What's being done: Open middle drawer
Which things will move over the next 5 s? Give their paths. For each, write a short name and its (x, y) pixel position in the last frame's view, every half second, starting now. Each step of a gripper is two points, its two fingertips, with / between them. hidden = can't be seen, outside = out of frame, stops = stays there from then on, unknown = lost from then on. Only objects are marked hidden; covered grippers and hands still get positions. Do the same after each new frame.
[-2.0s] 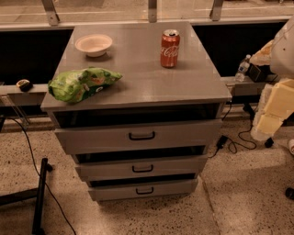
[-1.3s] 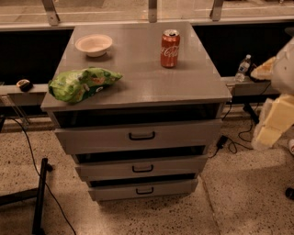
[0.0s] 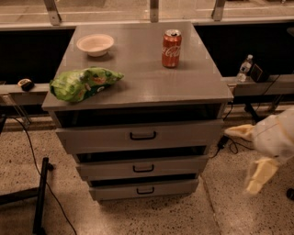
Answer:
robot gripper: (225, 131)/(250, 193) (205, 148)/(229, 211) (200, 151)/(221, 213) (189, 161)/(206, 218) (189, 159)/(203, 214) (185, 157)/(197, 209) (181, 153)/(188, 199) (179, 149)/(185, 191) (176, 149)/(181, 182) (174, 156)/(177, 177) (175, 162)/(179, 180)

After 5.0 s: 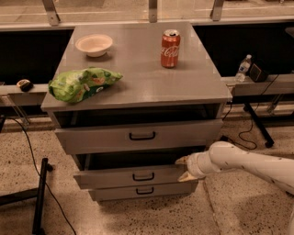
grey drawer with black handle: (142, 165) (142, 169) (142, 176) (143, 185) (143, 188) (143, 189) (143, 189) (143, 189) (143, 190) (143, 192) (144, 196)
robot gripper: (175, 162)/(179, 180) (176, 169)/(181, 196) (179, 178)/(184, 206) (182, 189)/(188, 213) (182, 189)/(187, 208) (177, 184)/(180, 195) (168, 176)/(169, 180) (166, 182)/(167, 186) (172, 192)/(173, 197) (178, 202)/(179, 207) (181, 208)/(182, 213)

